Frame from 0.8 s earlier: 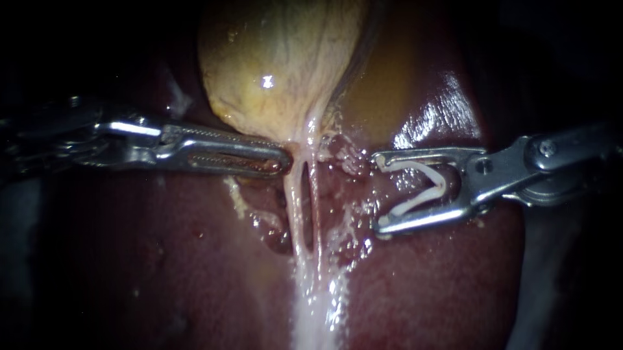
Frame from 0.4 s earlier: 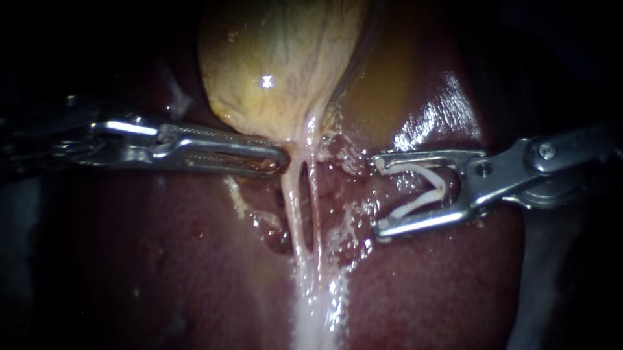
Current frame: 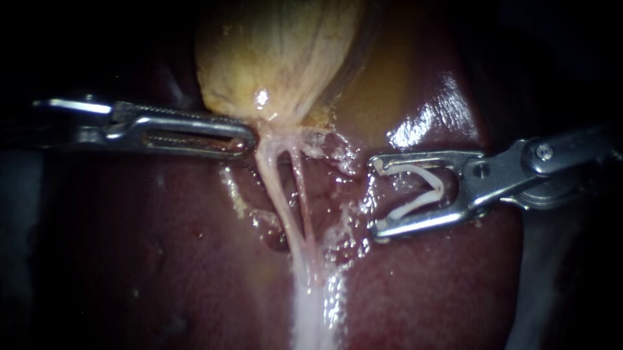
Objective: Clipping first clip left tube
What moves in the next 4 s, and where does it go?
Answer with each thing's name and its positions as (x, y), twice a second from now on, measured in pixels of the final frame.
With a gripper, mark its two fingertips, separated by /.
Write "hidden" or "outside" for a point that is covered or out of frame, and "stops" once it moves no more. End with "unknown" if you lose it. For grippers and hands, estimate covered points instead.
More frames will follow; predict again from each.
white surgical clip: (412, 193) (405, 193) (349, 203) (308, 211) (294, 223) (289, 242) (288, 254) (284, 255) (279, 255)
thin pink tube: (305, 204) (297, 199) stops
left gripper: (255, 138)/(252, 148) (241, 134)/(237, 144) (241, 135)/(237, 144) (242, 136)/(238, 145) stops
right gripper: (371, 162)/(373, 235) (364, 163)/(367, 235) (312, 172)/(310, 241) (275, 181)/(268, 248) (262, 194)/(255, 261) (254, 217)/(251, 280) (252, 234)/(250, 292) (246, 243)/(246, 284) (242, 255)/(242, 267)

